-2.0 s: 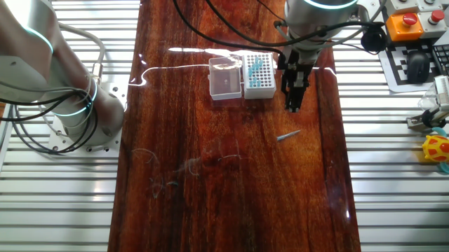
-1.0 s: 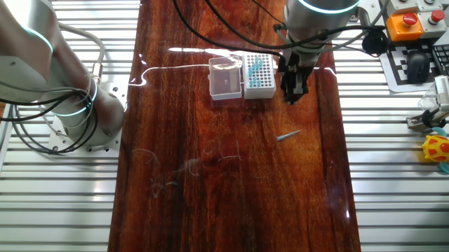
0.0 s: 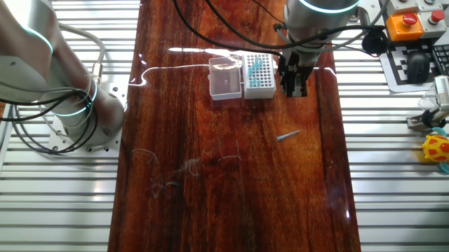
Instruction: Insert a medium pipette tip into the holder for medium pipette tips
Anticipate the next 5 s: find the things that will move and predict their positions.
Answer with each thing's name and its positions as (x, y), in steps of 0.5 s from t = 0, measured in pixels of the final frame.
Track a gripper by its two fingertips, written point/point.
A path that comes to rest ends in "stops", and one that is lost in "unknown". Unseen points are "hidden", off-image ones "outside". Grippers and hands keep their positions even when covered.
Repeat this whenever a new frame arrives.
gripper: (286, 92)/(286, 92) (285, 92)/(285, 92) (287, 101)/(287, 101) (298, 118)/(298, 118) (298, 119)/(298, 119) (297, 123)/(299, 125) (286, 128)/(290, 135) (287, 128)/(291, 134) (282, 132)/(285, 138) (276, 134)/(279, 140) (276, 133)/(279, 140)

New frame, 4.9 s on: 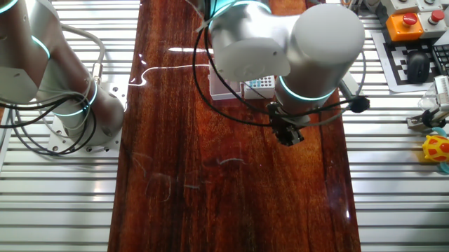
gripper: (276, 134)/(280, 140) (277, 136)/(280, 142) (276, 137)/(279, 143) (275, 136)/(279, 142) (274, 136)/(278, 142) (276, 140)/(277, 141) (273, 132)/(274, 134) (271, 129)/(272, 131) (269, 129)/(270, 130) (253, 113)/(254, 114) (248, 104)/(249, 106)

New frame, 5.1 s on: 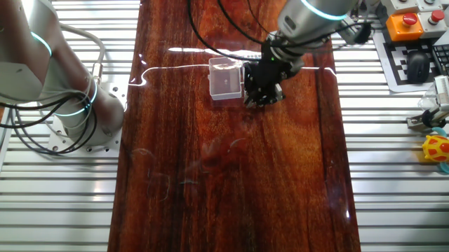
blue pipette tip: (250, 102) (248, 99) (254, 95) (255, 95) (255, 94) (256, 93) (256, 92) (257, 91) (258, 89) (258, 89) (257, 86)
gripper: (248, 104)/(249, 106) (247, 104)/(249, 105) (251, 101)/(253, 103) (252, 101)/(253, 103) (251, 101)/(253, 103) (253, 99)/(255, 100) (254, 98)/(256, 99) (255, 97)/(256, 98) (255, 96)/(257, 97) (256, 96)/(257, 97) (250, 92)/(262, 99)

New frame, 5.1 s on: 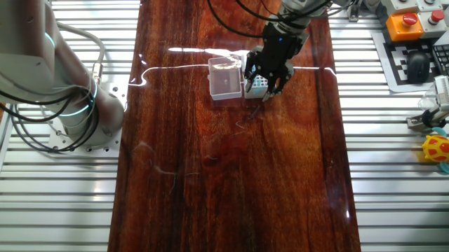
gripper: (250, 92)/(263, 100) (242, 98)/(255, 107) (234, 102)/(246, 112) (237, 104)/(242, 110) (238, 97)/(242, 102) (239, 96)/(243, 101) (240, 96)/(244, 101) (241, 98)/(246, 103) (248, 98)/(253, 103) (248, 97)/(252, 103) (251, 99)/(251, 99)

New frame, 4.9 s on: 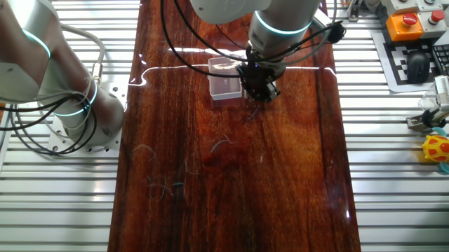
gripper: (251, 99)/(251, 100) (253, 98)/(253, 98) (252, 98)/(252, 98) (249, 99)/(249, 99) (247, 96)/(253, 101) (248, 94)/(255, 101) (250, 93)/(255, 98) (252, 94)/(253, 95) (254, 91)/(255, 92) (256, 88)/(257, 90) (256, 88)/(258, 90)

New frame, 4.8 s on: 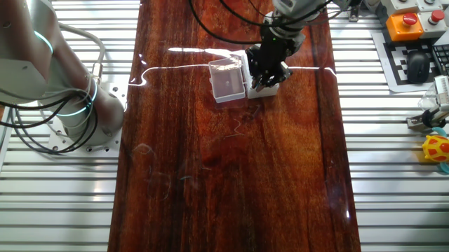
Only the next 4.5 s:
gripper: (256, 88)/(258, 90) (256, 88)/(258, 90) (256, 90)/(258, 92) (256, 91)/(257, 93) (256, 91)/(258, 92) (257, 89)/(259, 91) (259, 87)/(261, 88) (260, 86)/(262, 88) (258, 86)/(263, 89) (252, 83)/(267, 92)

